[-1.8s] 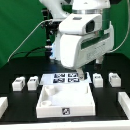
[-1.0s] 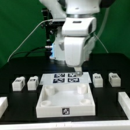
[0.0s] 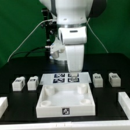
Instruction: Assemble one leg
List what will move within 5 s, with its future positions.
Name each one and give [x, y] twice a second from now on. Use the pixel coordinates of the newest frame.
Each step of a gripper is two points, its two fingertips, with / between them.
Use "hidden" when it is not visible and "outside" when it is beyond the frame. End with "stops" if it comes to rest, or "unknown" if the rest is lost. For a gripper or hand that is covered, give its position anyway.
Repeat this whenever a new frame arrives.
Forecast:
white square tabletop: [66, 101] [66, 101] [66, 101] [66, 102] [77, 105] [93, 109] [98, 109] stops
gripper: [73, 81]/[71, 73] [66, 94]/[66, 85] [66, 91]/[66, 88] [66, 90]/[66, 89] [70, 90]/[70, 90] [89, 97]/[89, 96] [93, 97]/[92, 96] [93, 99]/[92, 95] [94, 102]/[91, 92] [93, 102]/[90, 92] [96, 91]/[99, 82]

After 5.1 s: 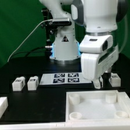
white table leg with tags: [115, 80] [115, 80] [115, 80] [115, 80] [115, 80] [115, 80] [115, 80] [115, 80] [115, 79] [114, 77] [111, 59]
gripper: [98, 89]/[104, 80] [102, 84]/[118, 77] [111, 81]/outside [110, 79]/[129, 77] [109, 76]/[126, 75] [108, 77]/[126, 75] [108, 79]/[125, 78] [111, 79]/[121, 79] [112, 79]/[120, 79] [110, 76]/[118, 75] [106, 60]/[115, 59]

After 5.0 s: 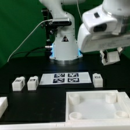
white table leg with tags: [111, 59] [114, 64] [108, 65] [108, 70] [121, 94] [121, 98] [121, 101] stops
gripper: [106, 60]/[115, 59] [109, 62]/[118, 61] [101, 62]/[112, 60] [100, 65]/[111, 64] [113, 90]/[124, 88] [114, 99]/[125, 97] [115, 100]/[126, 97] [108, 102]/outside [108, 102]/outside [103, 83]/[128, 79] [107, 88]/outside

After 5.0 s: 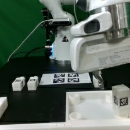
white square tabletop: [98, 109] [98, 109] [98, 109] [97, 107] [97, 107] [97, 107] [97, 107] [97, 107] [97, 107] [97, 109] [98, 109]
white table leg with tags: [121, 102] [121, 102] [122, 100] [121, 99] [121, 99] [120, 99] [120, 99] [120, 98] [120, 99] [120, 101] [121, 102]
gripper: [107, 88]/outside [109, 89]/outside [119, 99]/outside [119, 99]/outside [119, 99]/outside [113, 97]/outside [109, 95]/outside [116, 94]/[127, 91] [115, 96]/[128, 94] [113, 96]/[124, 98] [114, 93]/[120, 98]

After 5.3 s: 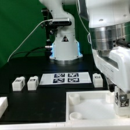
gripper: [115, 93]/[120, 98] [114, 92]/outside [111, 96]/outside [118, 96]/outside [118, 95]/[127, 99] [122, 96]/[126, 101] [110, 96]/outside [105, 99]/outside [115, 98]/[128, 97] [116, 96]/[126, 100] [119, 96]/[122, 101]

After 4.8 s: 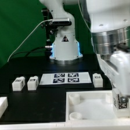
white table leg with tags: [121, 104] [122, 104] [122, 104] [122, 104] [122, 104] [123, 104] [122, 105] [121, 104] [121, 104] [120, 104] [117, 103]
gripper: [119, 96]/[123, 101] [119, 95]/[129, 104] [115, 95]/outside [109, 97]/outside [116, 96]/[129, 97] [121, 96]/[128, 101] [126, 96]/[126, 102] [128, 93]/[128, 106] [116, 92]/[126, 104] [109, 95]/outside [117, 97]/[126, 100]

